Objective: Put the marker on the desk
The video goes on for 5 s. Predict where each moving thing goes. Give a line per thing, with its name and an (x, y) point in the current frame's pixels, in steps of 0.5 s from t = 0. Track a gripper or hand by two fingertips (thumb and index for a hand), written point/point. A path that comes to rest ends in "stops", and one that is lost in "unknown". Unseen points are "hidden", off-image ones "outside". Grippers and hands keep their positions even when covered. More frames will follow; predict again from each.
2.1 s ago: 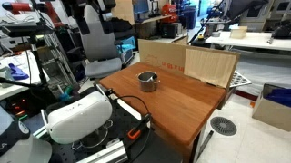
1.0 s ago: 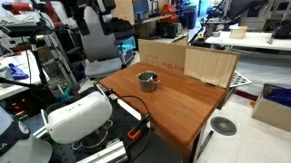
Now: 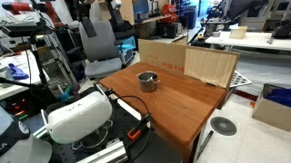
gripper: (119, 24)/(94, 36) (132, 21)/(104, 39) (149, 29)/(121, 46) (164, 33)/(140, 49) (173, 45)/(156, 55) (173, 55)/(164, 64) (167, 62)/(162, 71) (161, 68)/(157, 77) (161, 69)/(157, 78) (160, 72)/(154, 81) (160, 76)/(157, 80)

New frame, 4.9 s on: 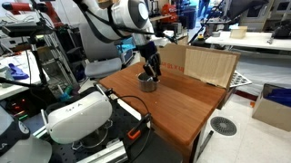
black and white marker: (150, 80) (150, 80) (149, 77) (146, 72) (145, 65) (139, 63) (134, 60) (132, 61) (132, 67) (131, 70) (132, 75)
human hand: outside outside outside outside outside outside outside outside (281, 160)/(289, 147) (249, 161)/(255, 147) (231, 161)/(239, 147)
gripper: (159, 75)/(156, 80) (160, 77)/(159, 79) (159, 74)/(158, 77) (151, 66)/(150, 68) (147, 57)/(146, 59) (142, 49)/(141, 51) (138, 51)/(136, 53) (136, 54)/(135, 55) (137, 60)/(135, 61) (137, 64)/(136, 65) (139, 66)/(138, 66)

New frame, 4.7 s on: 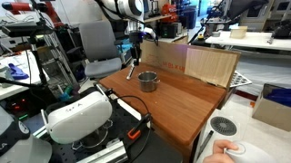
black and white marker: (131, 72) (133, 77) (135, 82) (135, 82) stops
human hand: (232, 161)/(237, 148) (231, 161)/(241, 146) (234, 161)/(247, 145) (255, 161)/(268, 142) outside outside outside outside outside outside outside
gripper: (137, 65)/(137, 65) (142, 68)/(140, 68) (145, 66)/(142, 66) (145, 65)/(142, 65) (144, 59)/(140, 59) (141, 53)/(137, 53) (138, 43)/(132, 44) stops

